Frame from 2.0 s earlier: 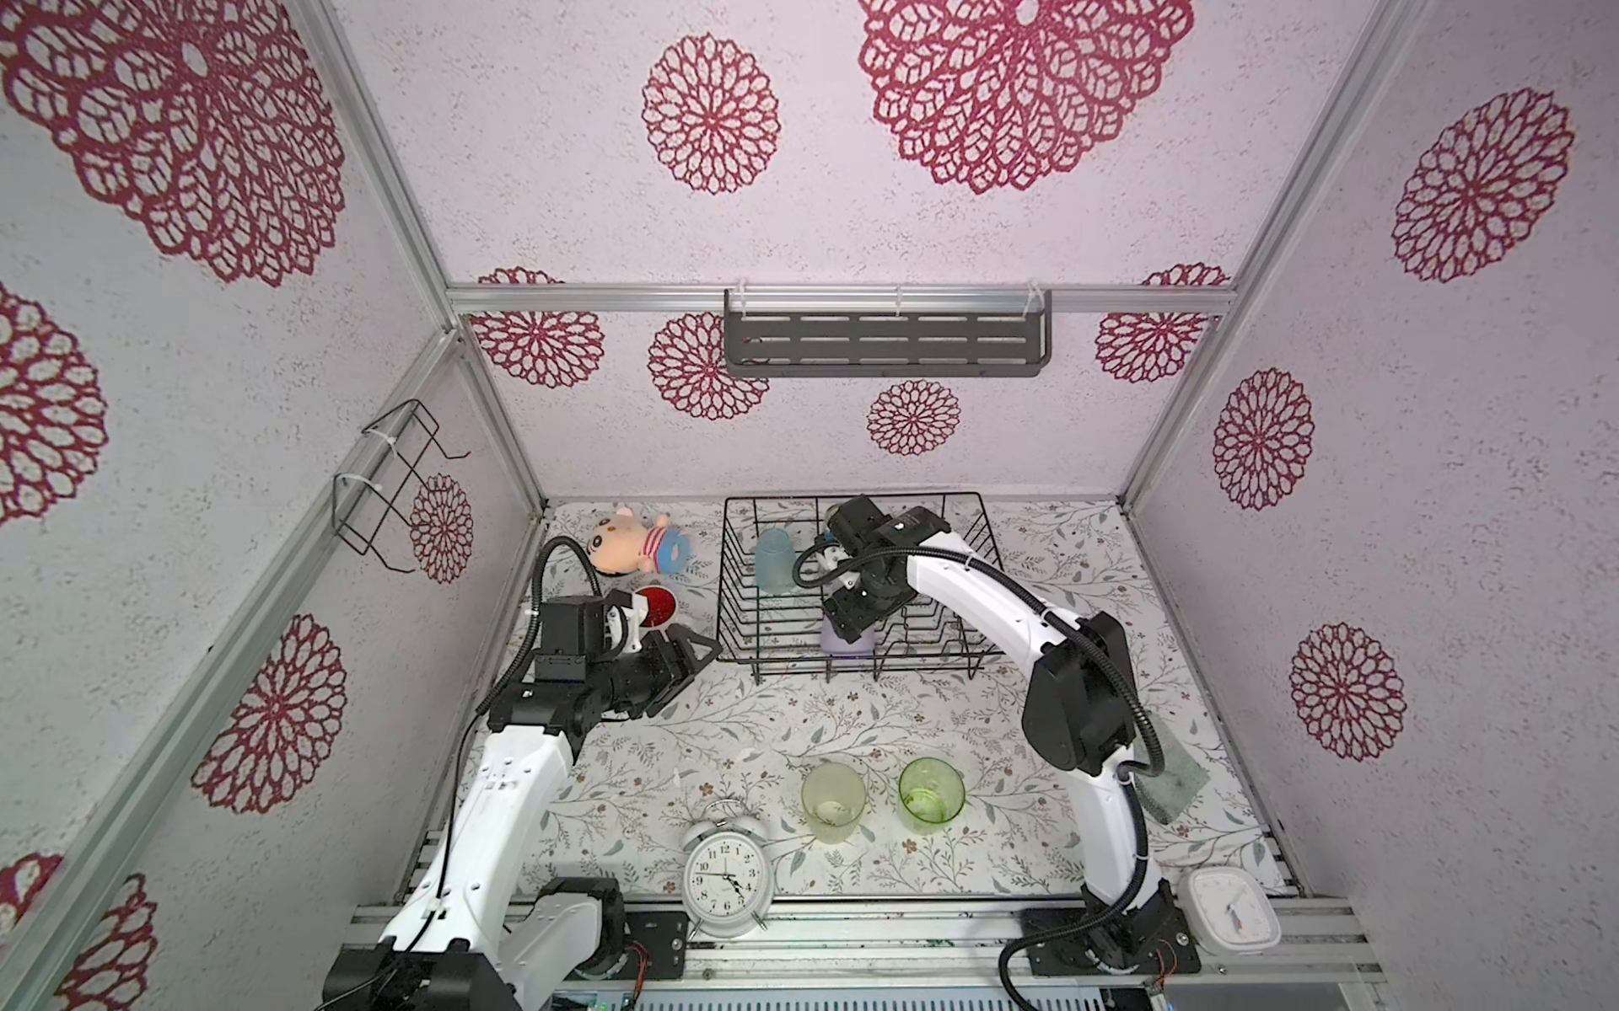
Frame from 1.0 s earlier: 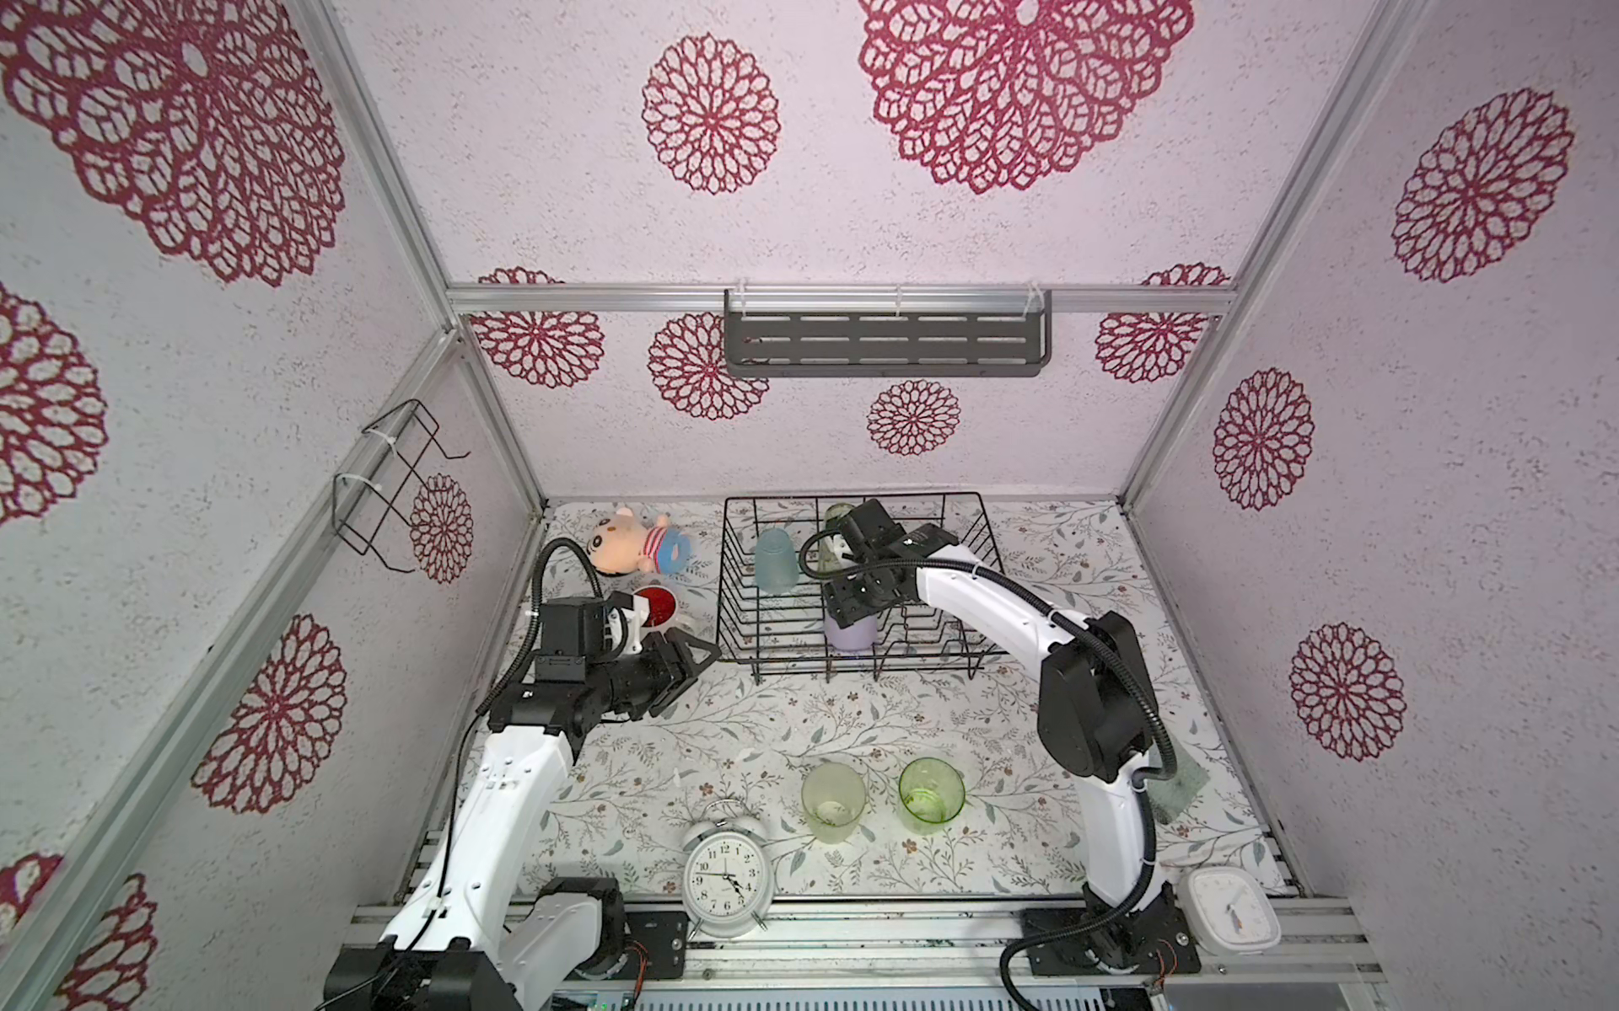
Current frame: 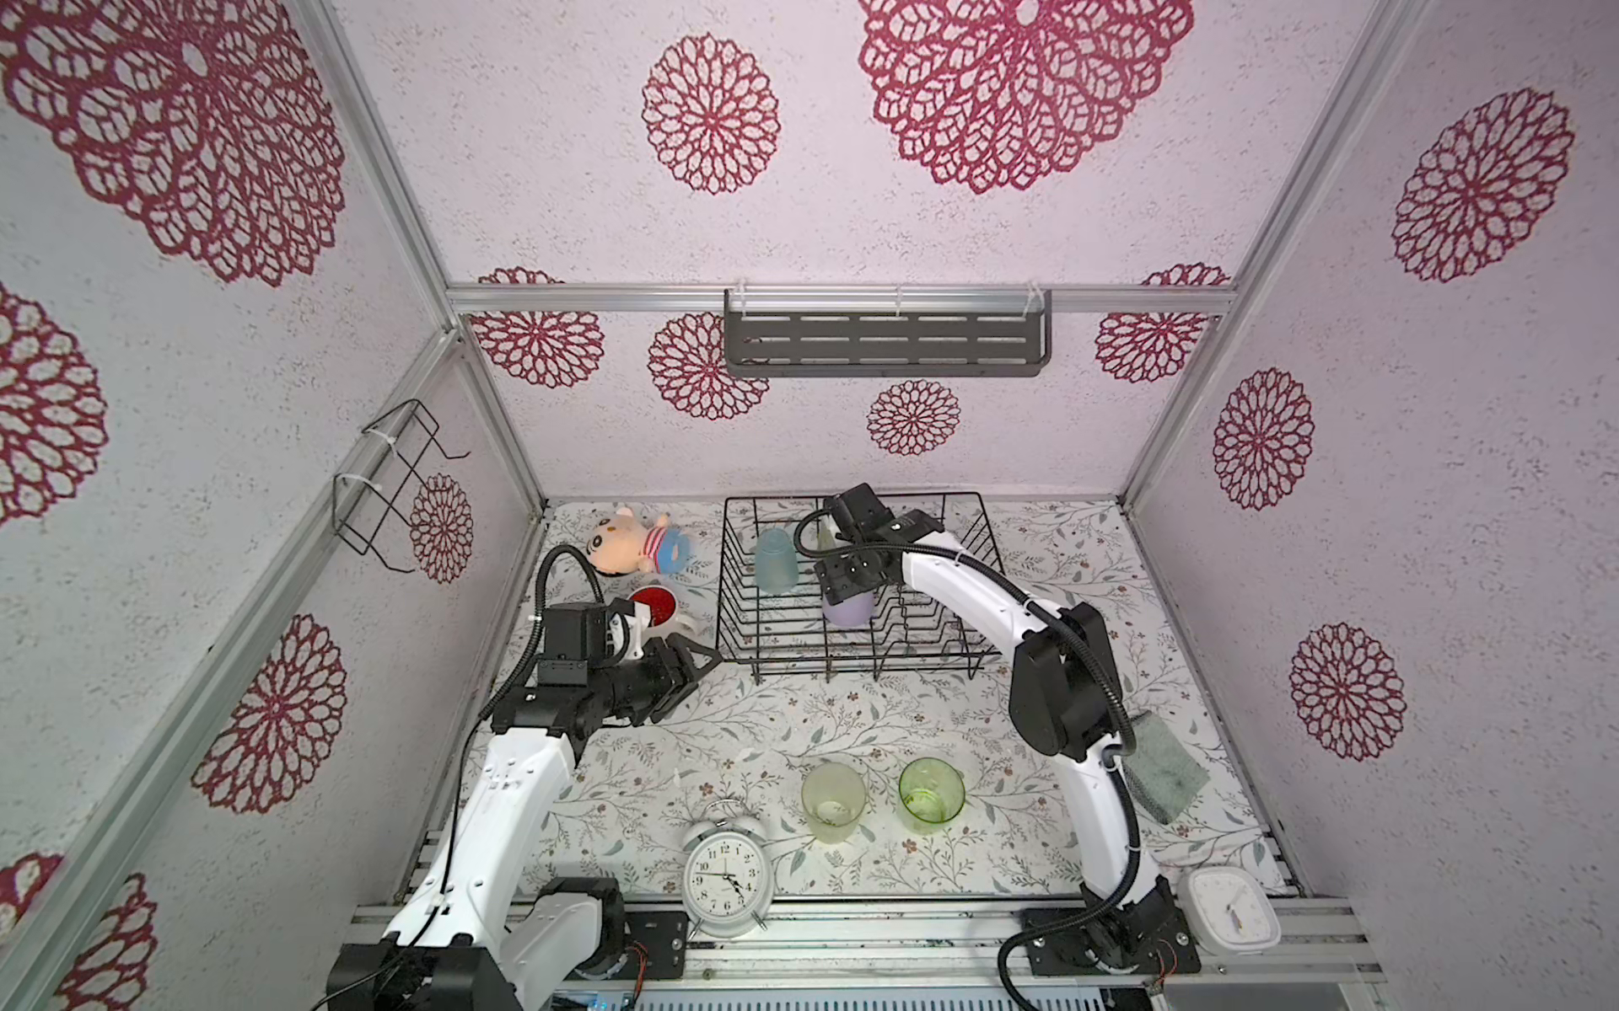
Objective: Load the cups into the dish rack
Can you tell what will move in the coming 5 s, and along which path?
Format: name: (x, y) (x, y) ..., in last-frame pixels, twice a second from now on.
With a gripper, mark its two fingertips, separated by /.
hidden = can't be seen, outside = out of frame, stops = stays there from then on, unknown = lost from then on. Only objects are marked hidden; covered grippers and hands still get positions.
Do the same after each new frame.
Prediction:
pale yellowish translucent cup: (832, 801) (832, 801) (832, 801) (832, 801) (832, 801) (836, 759) (842, 701) (823, 618) (813, 598) (805, 605) (798, 611)
robot's left gripper: (697, 682)/(720, 657) (712, 679)/(739, 656) (729, 685)/(758, 664) (756, 725)/(796, 715) (783, 781)/(829, 779) (808, 794)/(811, 794) (812, 712)/(815, 711) (800, 633)/(802, 631) (791, 615)/(793, 613) (783, 627)/(784, 625) (780, 625)/(780, 623)
robot's right gripper: (828, 586)/(871, 570) (822, 589)/(872, 571) (821, 597)/(871, 580) (844, 579)/(902, 562) (914, 559)/(978, 563) (929, 565)/(994, 572) (927, 571)/(980, 586) (866, 589)/(881, 618) (849, 555)/(843, 591) (806, 581)/(799, 608) (801, 594)/(797, 613)

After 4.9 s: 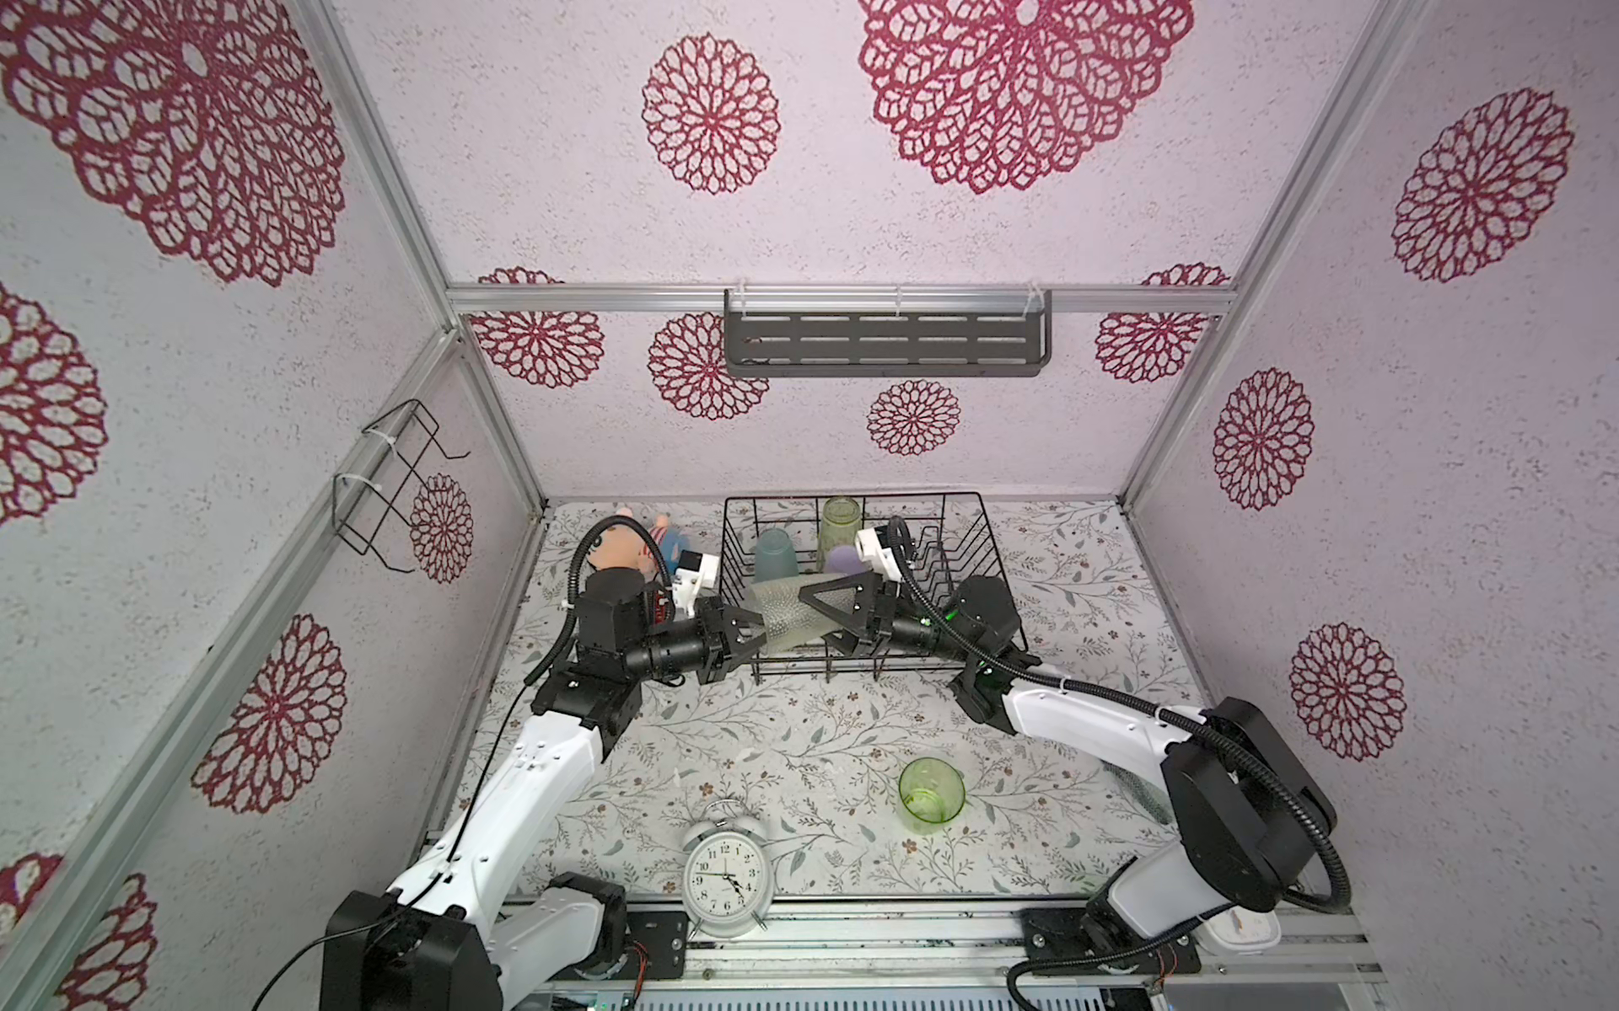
pale yellowish translucent cup: (797, 612) (803, 607) (817, 599) (838, 604) (848, 625) (850, 633) stops
robot's left gripper: (780, 626)/(781, 624) (762, 624)/(768, 610) (711, 670)/(735, 643) (691, 686)/(721, 661) (687, 683)/(719, 659) (688, 685)/(720, 661) (688, 687)/(721, 662) (708, 691)/(742, 670) (772, 702)/(815, 696) (825, 756)/(874, 766) (872, 784)/(924, 804)
robot's right gripper: (801, 594)/(797, 614) (797, 595)/(795, 615) (815, 587)/(847, 595) (820, 602)/(864, 599) (829, 619)/(874, 609) (829, 629)/(872, 615) (827, 637)/(875, 620) (828, 631)/(880, 614) (879, 594)/(944, 583) (1076, 566)/(1137, 600) (1073, 583)/(1122, 625)

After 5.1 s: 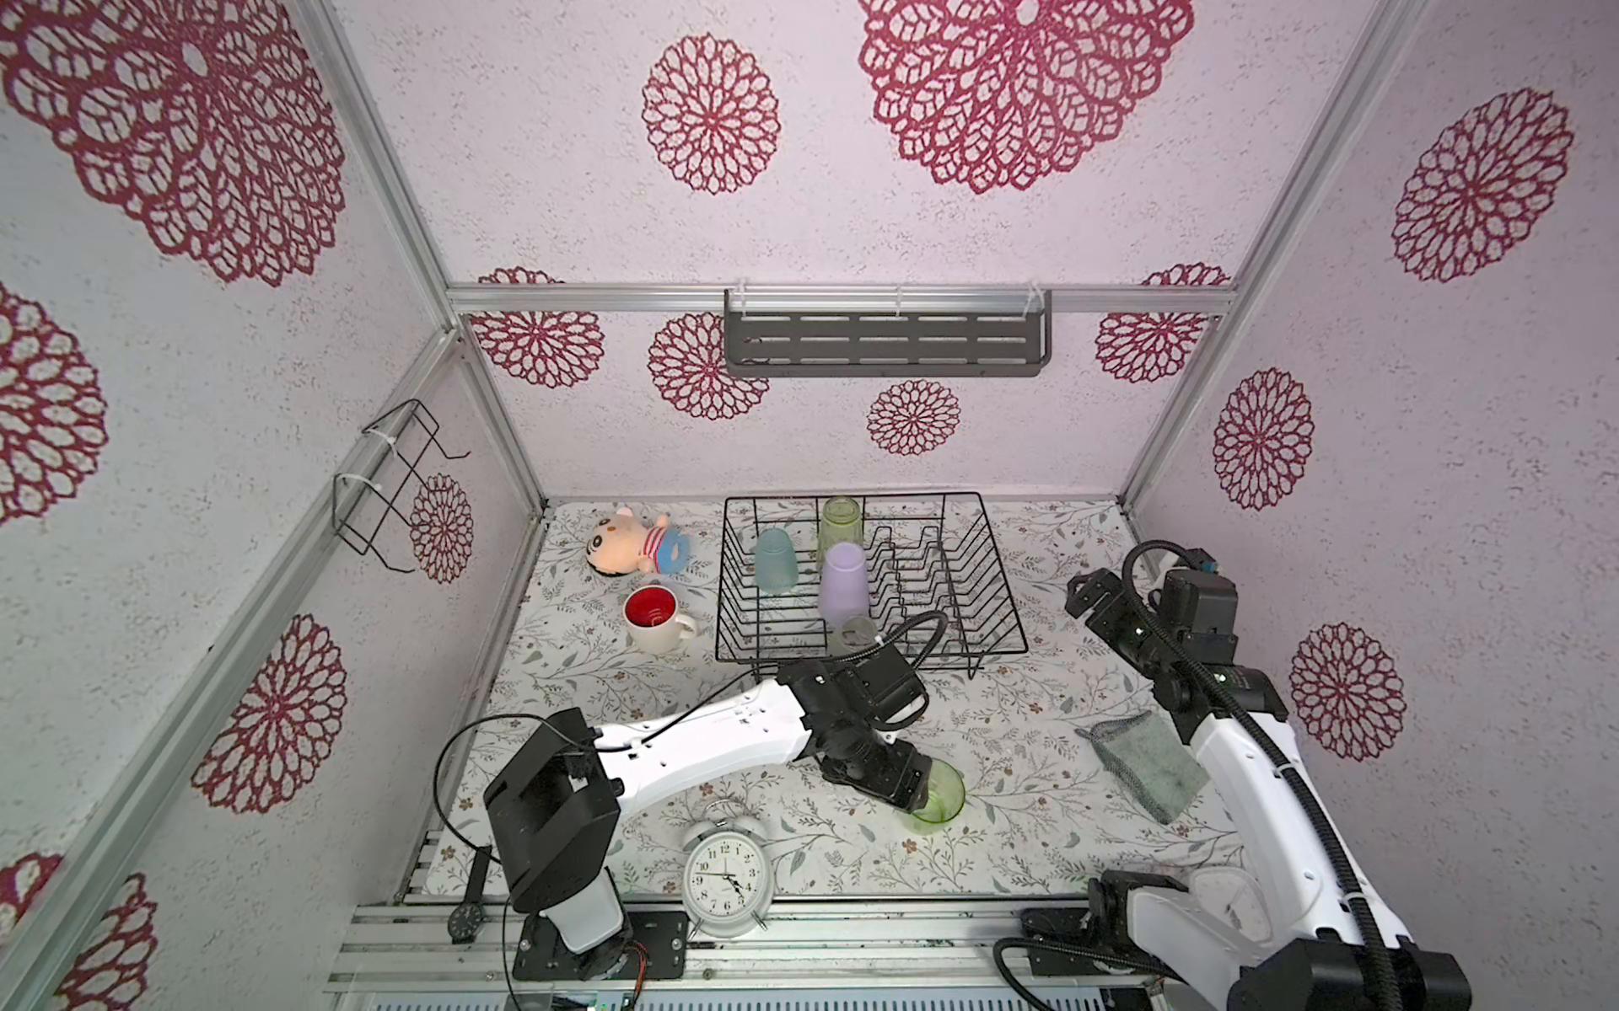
green translucent cup: (928, 794) (927, 804) (909, 777) (851, 681) (834, 639) (842, 642) (847, 651) (845, 646) (813, 602) (780, 573) (771, 585)
robot's left gripper: (871, 784)/(925, 805) (887, 792)/(911, 801) (880, 775)/(884, 776) (798, 679)/(801, 678) (797, 647)/(798, 645) (802, 649)/(802, 648) (809, 656)/(810, 655) (812, 655)/(813, 654) (762, 660)/(774, 637) (636, 686)/(668, 638) (614, 722)/(652, 669)
robot's right gripper: (1072, 583)/(1120, 625) (1066, 589)/(1106, 628) (1052, 588)/(1084, 625) (958, 584)/(996, 600) (887, 675)/(913, 622) (874, 700)/(886, 625) (867, 691)/(877, 623) (859, 686)/(863, 627) (831, 637)/(842, 591) (781, 591)/(810, 561) (768, 610)/(800, 581)

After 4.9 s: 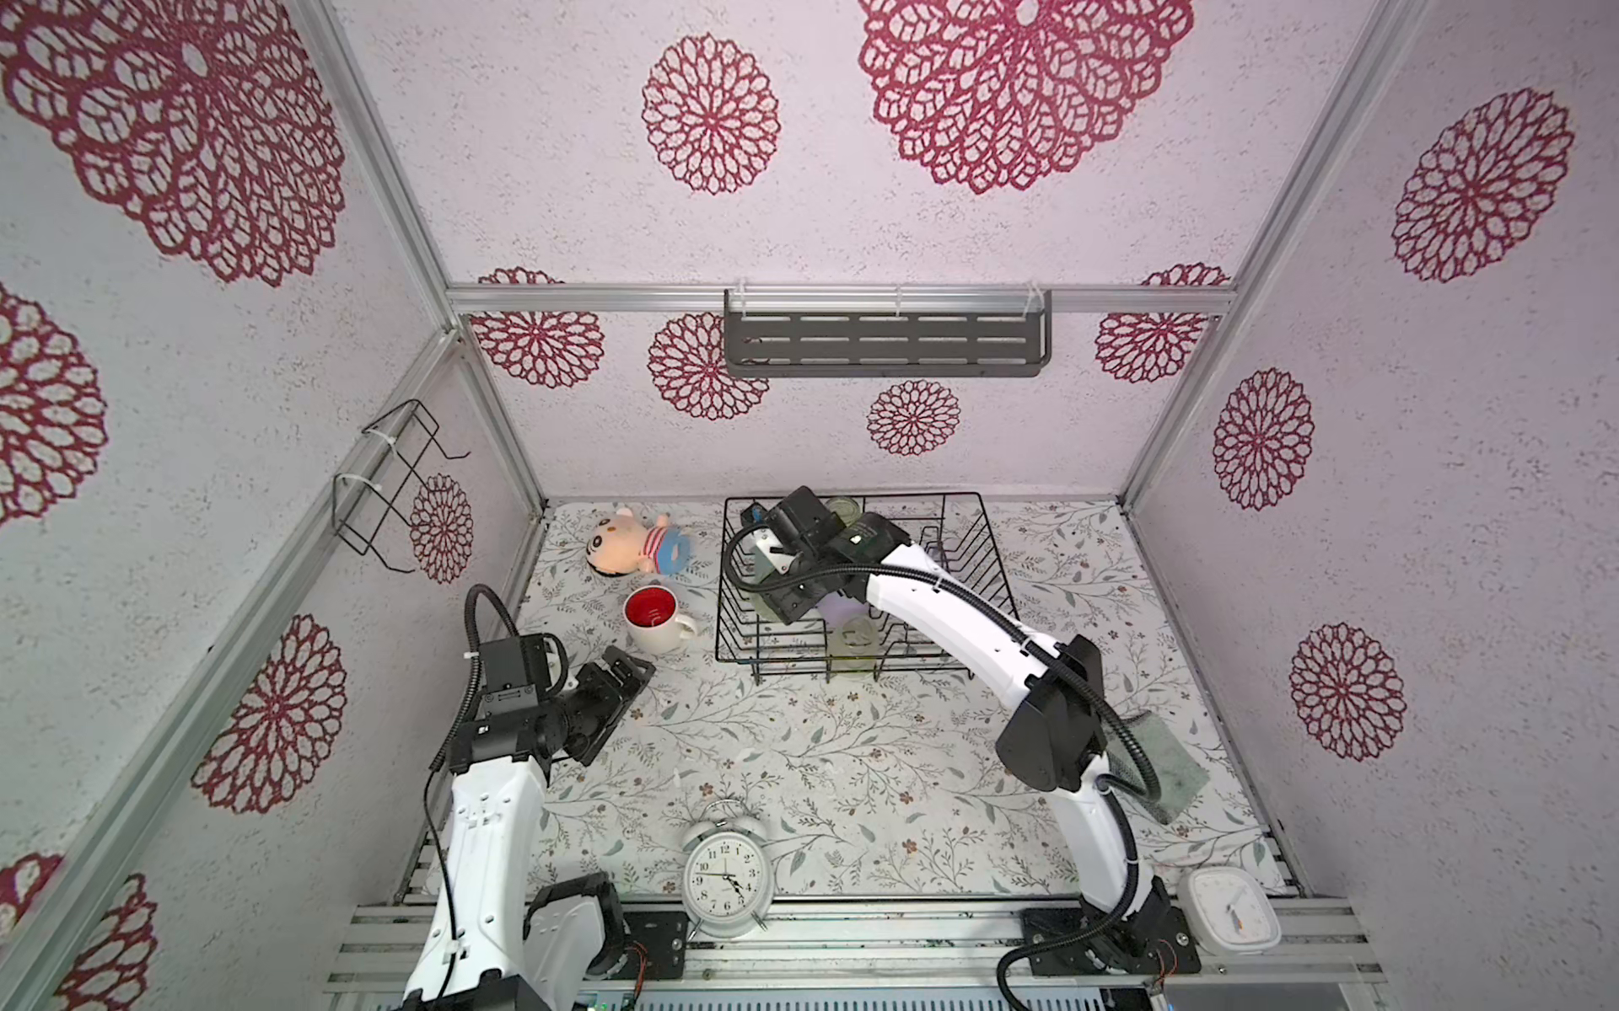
robot's left gripper: (615, 721)/(652, 668) (616, 727)/(653, 673) (619, 727)/(656, 674) (620, 728)/(656, 675) (625, 727)/(659, 674) (626, 725)/(659, 671) (627, 726)/(660, 672) (627, 727)/(660, 673) (628, 729)/(660, 674) (608, 701)/(639, 647) (606, 656)/(640, 613)
robot's right gripper: (769, 602)/(802, 573) (764, 631)/(796, 602) (759, 618)/(792, 591) (760, 609)/(794, 580) (756, 601)/(794, 570) (755, 596)/(793, 564) (763, 612)/(797, 578) (772, 599)/(804, 564) (771, 591)/(803, 557) (778, 575)/(820, 542) (829, 579)/(877, 547)

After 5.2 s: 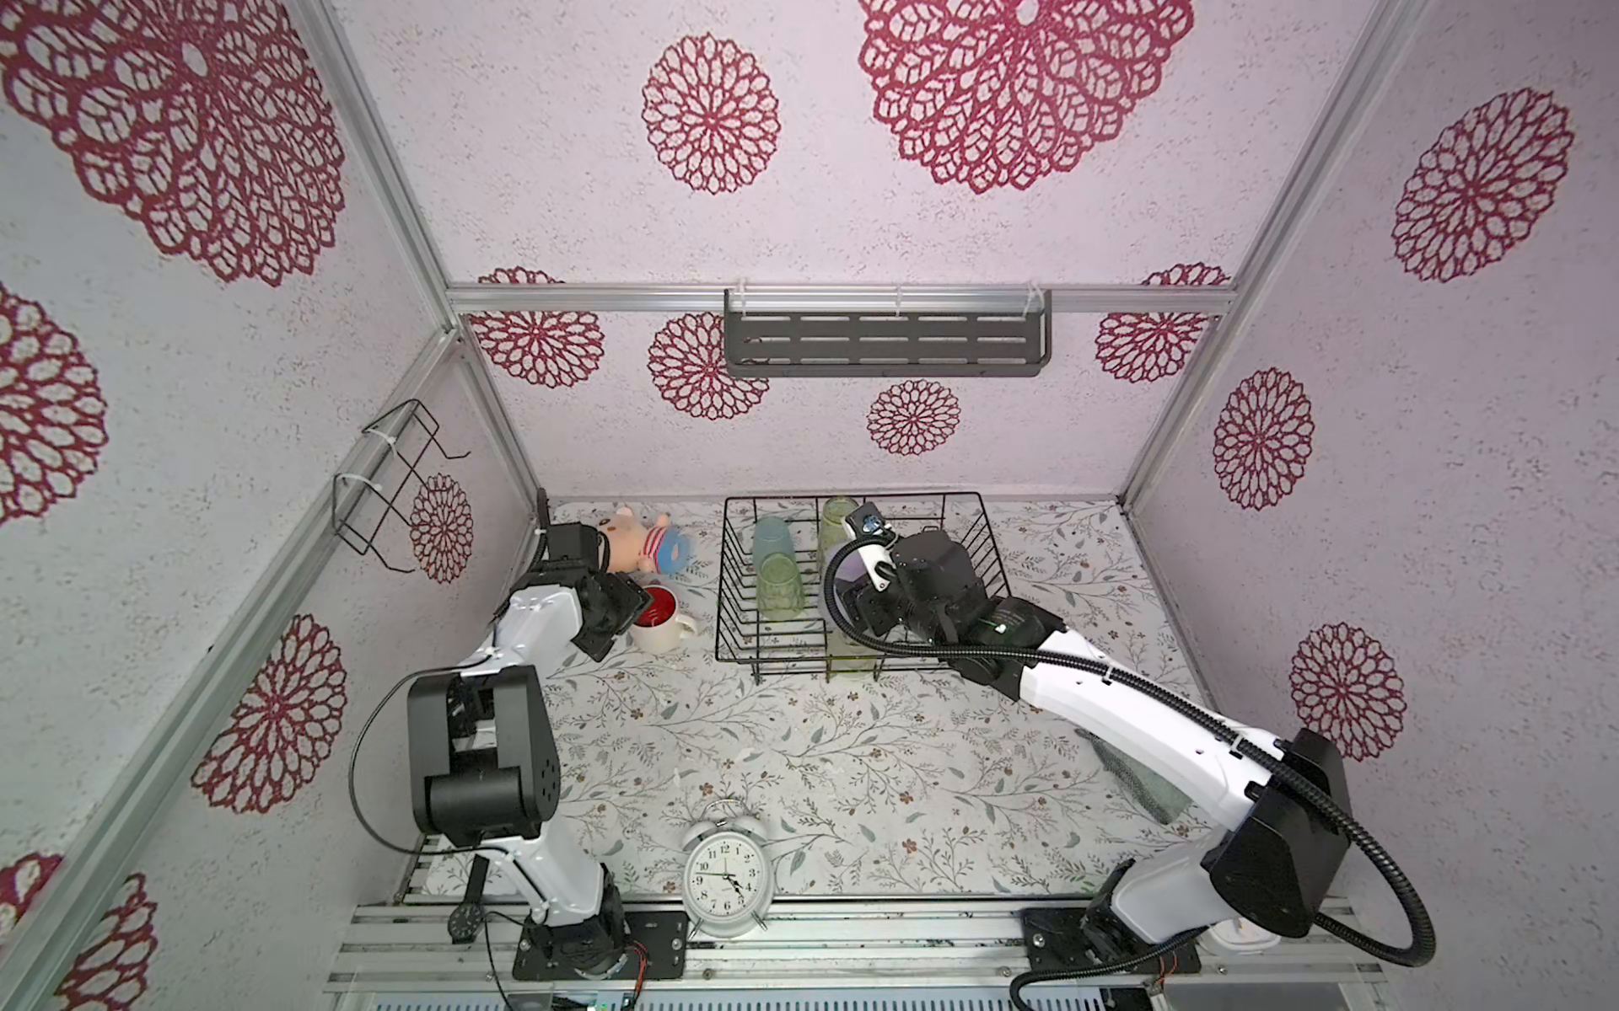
white mug with red interior: (655, 619) (652, 621) (651, 632) (651, 620) (675, 569) (711, 562) (725, 567) stops
robot's left gripper: (609, 641)/(640, 604) (622, 638)/(633, 627) (628, 649)/(633, 644) (630, 643)/(634, 638) (656, 584)/(659, 581) (706, 570)/(709, 568) (713, 576)/(716, 574) stops
robot's right gripper: (836, 583)/(884, 552) (843, 586)/(891, 556) (848, 574)/(898, 547) (870, 566)/(918, 552) (796, 598)/(837, 585) (753, 583)/(757, 613) (737, 592)/(733, 611) (728, 605)/(730, 621) stops

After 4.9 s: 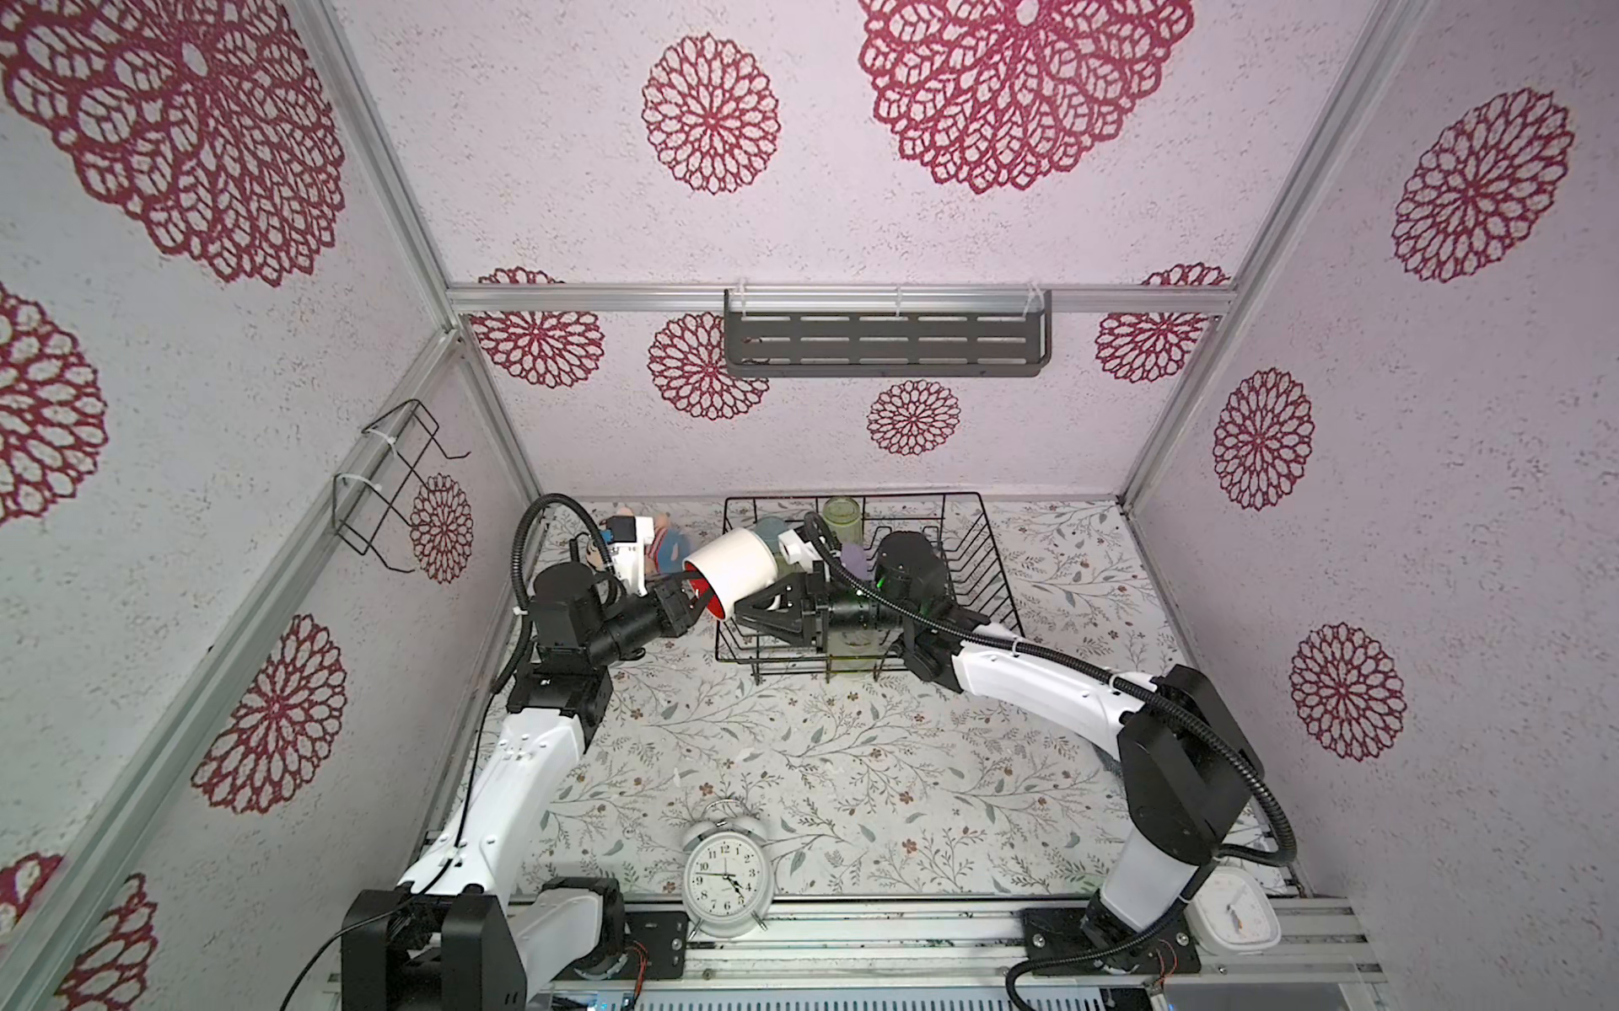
white mug with red interior: (731, 569) (746, 561) (779, 569) (784, 585) (774, 597) (764, 609) stops
robot's left gripper: (720, 576)/(723, 575) (712, 584)/(737, 579) (691, 596)/(719, 584) (659, 624)/(690, 601) (652, 639)/(682, 611) (655, 650)/(684, 620) (657, 651)/(685, 621) (656, 658)/(684, 626) stops
robot's right gripper: (737, 608)/(738, 615) (748, 601)/(751, 605) (785, 605)/(791, 606) (799, 621)/(807, 618) (790, 632)/(797, 627) stops

